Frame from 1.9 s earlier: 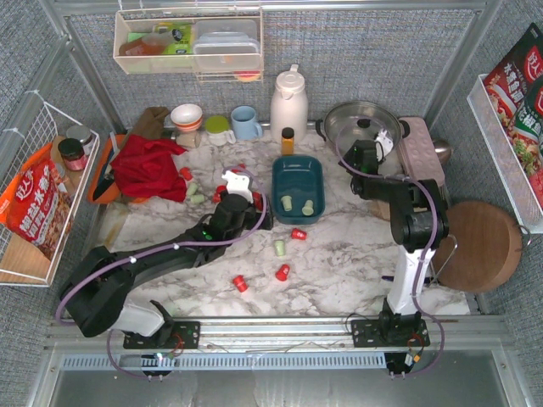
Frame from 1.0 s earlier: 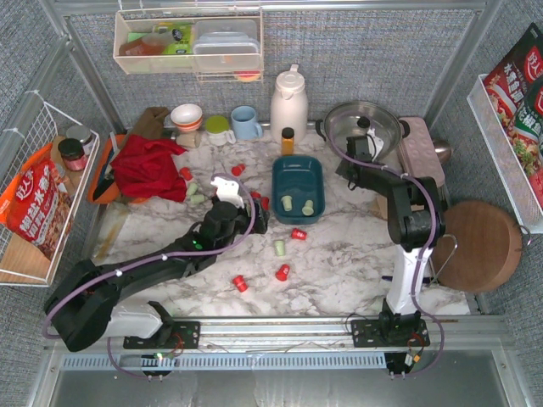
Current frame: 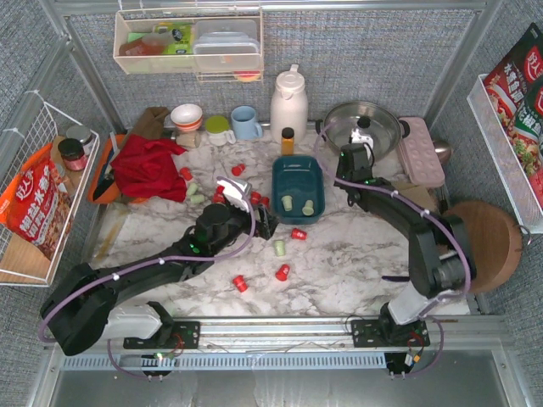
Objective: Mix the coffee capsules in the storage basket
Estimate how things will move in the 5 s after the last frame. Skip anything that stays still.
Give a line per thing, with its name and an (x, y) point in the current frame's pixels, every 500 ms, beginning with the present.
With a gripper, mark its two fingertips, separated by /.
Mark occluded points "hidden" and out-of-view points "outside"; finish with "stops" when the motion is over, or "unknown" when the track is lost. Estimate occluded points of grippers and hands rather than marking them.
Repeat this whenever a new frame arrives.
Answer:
red coffee capsule: (240, 283) (240, 283) (240, 283) (240, 283) (240, 283) (240, 283) hidden hidden hidden (309, 182) (309, 180)
robot's left gripper: (258, 205)/(281, 215) (252, 211)/(277, 220) (236, 240)/(262, 242) (230, 275)/(254, 271) (233, 283)/(254, 276) (232, 288)/(249, 281) (234, 285)/(248, 281) (249, 259)/(262, 256) (271, 181)/(284, 178) (282, 171)/(306, 168) (274, 185)/(303, 184)
robot's right gripper: (341, 175)/(350, 176) (295, 197)/(305, 193) (288, 197)/(313, 188) (312, 199)/(342, 193) (330, 196)/(360, 199) (325, 198)/(354, 202) (325, 199)/(353, 204) (324, 200)/(353, 204) (327, 205)/(355, 210) (325, 206)/(354, 210) (322, 208)/(352, 211)

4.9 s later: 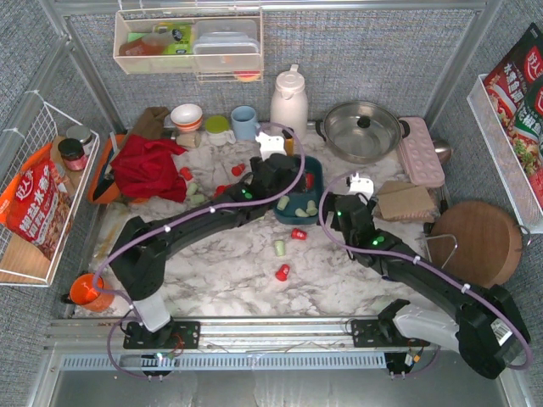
pale green coffee capsule: (279, 248) hidden hidden hidden hidden hidden hidden (289, 209) (288, 209) hidden (288, 209)
robot's left gripper: (275, 176)/(304, 174) (261, 237)/(288, 238) (271, 248)/(289, 245) (274, 250)/(284, 248) (278, 240)/(287, 238) (280, 191)/(291, 190) (281, 188)/(294, 186) (272, 187)/(300, 183) (252, 202)/(279, 193) (260, 225)/(287, 228) (282, 253)/(301, 261)
robot's right gripper: (323, 208)/(352, 211) (323, 208)/(353, 211) (334, 206)/(363, 211) (339, 205)/(368, 212) stops

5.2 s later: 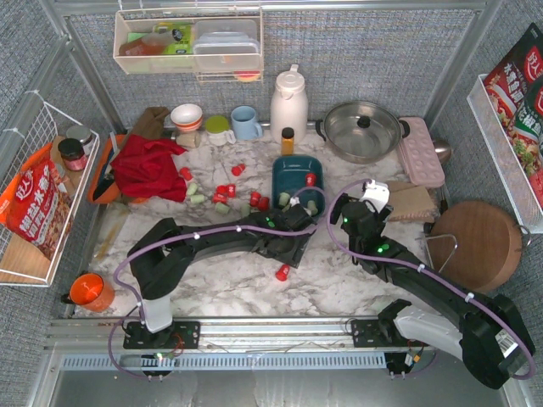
red coffee capsule: (283, 272) (283, 272) (287, 235) (292, 198) (308, 192) (311, 190) (311, 190) (311, 190) (311, 190) (311, 190) hidden
robot's left gripper: (280, 257)/(298, 265) (281, 269)/(294, 275) (282, 247)/(290, 250) (273, 186)/(282, 185) (269, 183)/(294, 179) (211, 184)/(238, 175) (180, 202)/(213, 200) (167, 199)/(202, 197) (162, 201)/(197, 197) (156, 202)/(190, 197) (156, 201)/(190, 196)
robot's right gripper: (339, 206)/(368, 214) (339, 207)/(368, 214) (339, 207)/(368, 215) (333, 207)/(362, 212) (314, 221)/(340, 218) (293, 241)/(316, 237) (286, 233)/(310, 233) (290, 230)/(309, 232) (296, 232)/(309, 233) (297, 215)/(310, 214) (286, 186)/(299, 184)

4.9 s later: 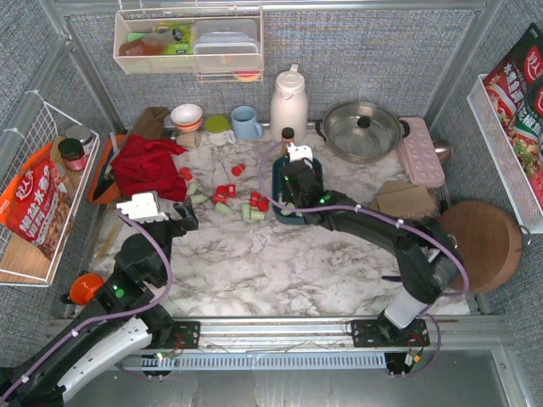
robot's left gripper: (156, 201)/(190, 196) (154, 202)/(188, 196) (161, 201)/(196, 198) (191, 206)/(222, 202) (214, 198)/(242, 193) (212, 211)/(239, 204) (214, 218)/(236, 213) (211, 205)/(234, 199) (213, 205)/(233, 201) (211, 212)/(229, 207) (211, 213)/(226, 209)
robot's right gripper: (286, 186)/(299, 184) (280, 186)/(308, 181) (288, 164)/(317, 159) (295, 164)/(324, 158) (294, 167)/(322, 159) (293, 170)/(321, 161) stops

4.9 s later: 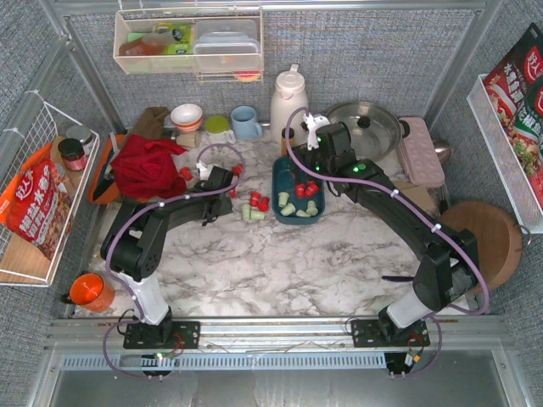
pale green coffee capsule: (246, 212) (246, 212) (246, 212) hidden (246, 212) hidden hidden (246, 212) hidden hidden (302, 203)
robot's left gripper: (211, 212)/(226, 209) (211, 215)/(226, 211) (231, 192)/(247, 189) (274, 184)/(295, 183) (244, 187)/(267, 182) (224, 215)/(244, 212) (232, 214)/(248, 212) (235, 213)/(244, 212) (255, 185)/(264, 185) (290, 172)/(301, 173) (263, 180)/(291, 181)
robot's right gripper: (291, 172)/(319, 162) (291, 172)/(319, 162) (294, 171)/(322, 162) (314, 160)/(344, 156) (306, 161)/(335, 156) (298, 176)/(324, 171) (300, 175)/(327, 169) (301, 177)/(328, 170) (308, 175)/(336, 168) (317, 174)/(346, 167) (318, 172)/(349, 165)

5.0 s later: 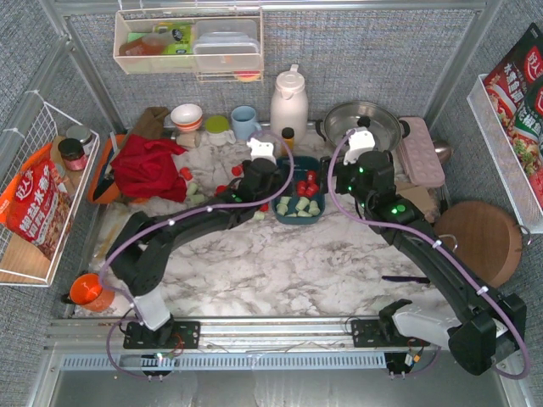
pale green coffee capsule: (257, 215) hidden hidden hidden hidden (271, 218) (273, 208) (272, 203) (295, 194) (293, 201) (291, 208)
robot's left gripper: (266, 179)/(294, 179) (235, 205)/(263, 203) (240, 213)/(264, 214) (244, 214)/(266, 215) (242, 212)/(256, 213) (261, 217)/(272, 225) (271, 205)/(283, 214) (270, 201)/(282, 209) (254, 202)/(270, 208) (239, 198)/(255, 198) (246, 199)/(260, 199)
robot's right gripper: (318, 172)/(349, 165) (319, 171)/(350, 164) (319, 177)/(349, 170) (319, 177)/(349, 171) (314, 178)/(343, 171) (277, 193)/(291, 187) (270, 206)/(279, 201) (273, 207)/(274, 206) (296, 198)/(301, 196) (294, 197)/(307, 192) (292, 197)/(305, 192)

